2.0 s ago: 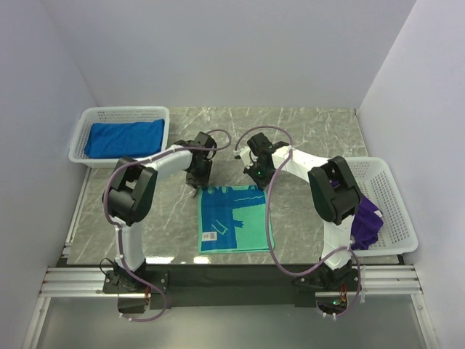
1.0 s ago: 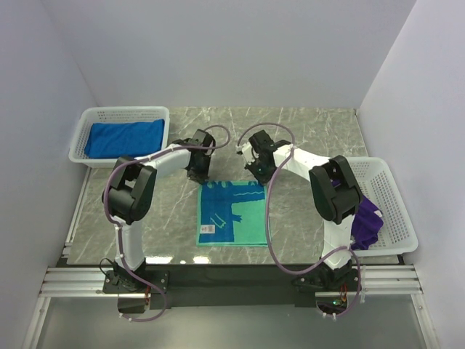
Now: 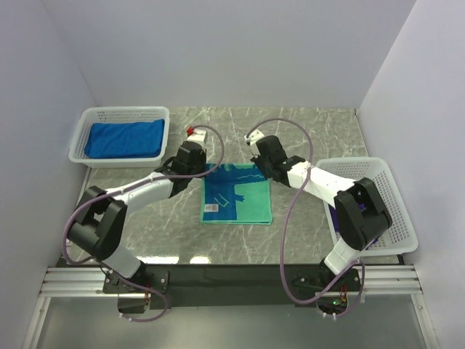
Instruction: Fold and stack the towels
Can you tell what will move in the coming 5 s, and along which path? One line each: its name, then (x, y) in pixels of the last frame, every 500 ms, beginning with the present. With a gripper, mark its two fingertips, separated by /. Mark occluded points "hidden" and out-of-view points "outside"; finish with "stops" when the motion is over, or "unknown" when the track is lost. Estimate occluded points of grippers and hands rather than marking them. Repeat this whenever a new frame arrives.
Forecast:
yellow, teal and blue patterned towel: (236, 194) (236, 201) (235, 206) (235, 207) (235, 207) (236, 207) (236, 208) (236, 208) (235, 210) (230, 213) (231, 212)
robot's left gripper: (203, 165)/(203, 165) (199, 180)/(200, 180) (199, 195)/(199, 195) (200, 208)/(201, 208) (200, 212)/(202, 211) (187, 210)/(204, 207) (205, 200)/(219, 197) (205, 221)/(212, 220) (202, 223)/(213, 220) (206, 198)/(219, 193) (206, 199)/(214, 195)
robot's right gripper: (267, 167)/(267, 167) (266, 181)/(266, 181) (268, 192)/(268, 192) (267, 205)/(267, 205) (267, 208)/(267, 208) (266, 216)/(274, 209) (257, 200)/(262, 198) (256, 219)/(261, 219) (261, 218)/(265, 219) (247, 192)/(252, 193) (247, 195)/(250, 197)

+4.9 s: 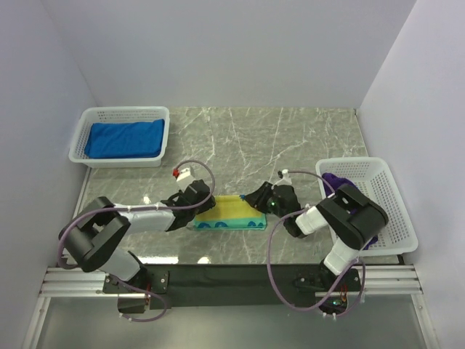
robot's left gripper: (205, 201)/(214, 197) (205, 196)/(217, 190) (166, 173)/(186, 160) (139, 185)/(163, 173) (133, 187)/(156, 174) (129, 187)/(151, 173) (129, 187)/(151, 173) (137, 189)/(158, 176) (158, 204)/(176, 190) (182, 214)/(198, 200) (186, 212)/(200, 197)
robot's right gripper: (245, 197)/(249, 198) (256, 191)/(259, 193) (221, 189)/(230, 186) (201, 208)/(203, 207) (197, 215)/(207, 208) (187, 228)/(199, 216) (190, 229)/(199, 220) (195, 221)/(195, 221) (205, 221)/(205, 221) stops

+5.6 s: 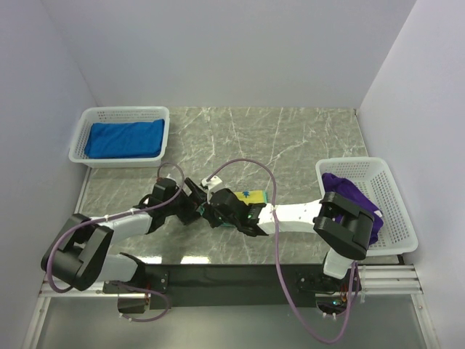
yellow, teal and blue patterned towel: (234, 209) (233, 208) (230, 206) (211, 177) (180, 145) (156, 135) (141, 137) (130, 138) stops
robot's left gripper: (201, 214)/(214, 199) (205, 213)/(213, 202) (205, 209)/(206, 209) (194, 170)/(194, 170) (155, 123)/(155, 123) (130, 121)/(130, 121) (112, 121)/(112, 121) (103, 136)/(112, 135) (80, 132)/(103, 126) (126, 145)/(151, 135) (156, 185)/(178, 181)
robot's right gripper: (204, 214)/(204, 214) (205, 214)/(205, 214) (203, 218)/(211, 212) (217, 215)/(236, 203) (222, 222)/(240, 209) (220, 224)/(238, 210) (216, 221)/(234, 206) (219, 220)/(237, 205) (237, 192)/(259, 183) (317, 162)/(339, 175) (333, 182)/(349, 198)

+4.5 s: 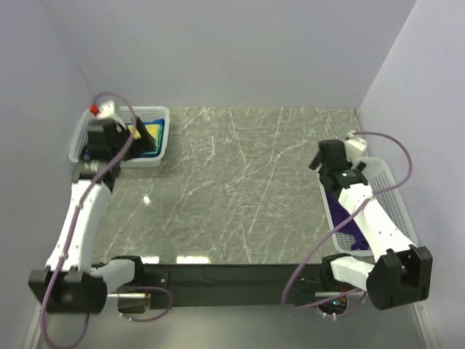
purple towel: (352, 211) (352, 211) (347, 195) (307, 126) (248, 159) (233, 202) (233, 202) (234, 202) (240, 185) (247, 151) (240, 175)
robot's left gripper: (130, 149)/(154, 139) (156, 185)/(178, 181) (155, 184)/(178, 180) (154, 184)/(177, 180) (154, 185)/(177, 180) (173, 197)/(193, 190) (187, 205)/(204, 199) (199, 198)/(204, 196) (194, 174)/(194, 174) (196, 105)/(196, 105) (181, 149)/(183, 149)
robot's right gripper: (322, 164)/(343, 178) (334, 183)/(349, 199) (350, 188)/(350, 188) (314, 98)/(314, 98) (248, 184)/(254, 182) (259, 200)/(273, 197) (265, 199)/(278, 199) (265, 202)/(273, 202) (288, 186)/(288, 186) (317, 147)/(317, 147) (283, 214)/(283, 214)

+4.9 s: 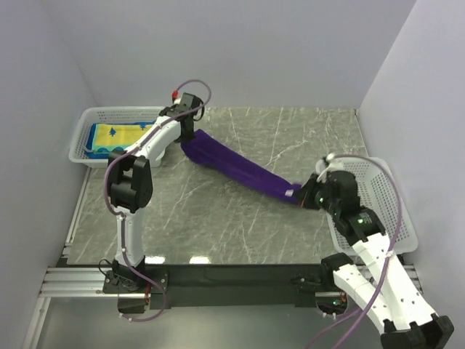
purple towel: (240, 167) (240, 203) (240, 203) (242, 202) (249, 199) (253, 200) (251, 201) (248, 201) (239, 195) stops
robot's left gripper: (183, 141)/(184, 141) (168, 152)/(190, 150) (195, 190)/(216, 188) (202, 210)/(216, 206) (201, 209)/(213, 205) (188, 211)/(200, 206) (203, 193)/(215, 189) (203, 190)/(213, 187) (204, 161)/(216, 159) (197, 147)/(219, 142) (205, 206)/(219, 205)
robot's right gripper: (294, 193)/(294, 193) (257, 257)/(272, 251) (265, 210)/(276, 209) (256, 209)/(264, 208) (278, 199)/(283, 201) (283, 199)/(289, 202) (263, 219)/(271, 217) (253, 251)/(257, 250) (208, 250)/(212, 247) (244, 214)/(258, 209) (265, 208)/(269, 208)

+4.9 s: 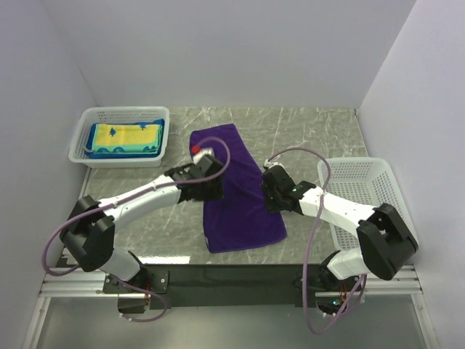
purple towel: (236, 194) (236, 194) (236, 199) (235, 201) (235, 201) (236, 203) (239, 211) stops
robot's left gripper: (207, 197)/(221, 195) (199, 229)/(210, 228) (186, 240)/(197, 238) (195, 203)/(208, 199) (212, 174)/(221, 173) (211, 190)/(218, 189) (206, 217)/(216, 216) (190, 169)/(206, 165) (204, 166)/(213, 165) (213, 165)/(214, 165) (239, 180)/(243, 180)
robot's right gripper: (265, 207)/(269, 206) (271, 222)/(275, 222) (267, 252)/(272, 251) (258, 181)/(262, 181) (247, 167)/(249, 167) (251, 174)/(253, 174) (272, 195)/(274, 195) (266, 171)/(277, 171) (261, 180)/(274, 179) (261, 183)/(275, 182) (272, 176)/(286, 177)

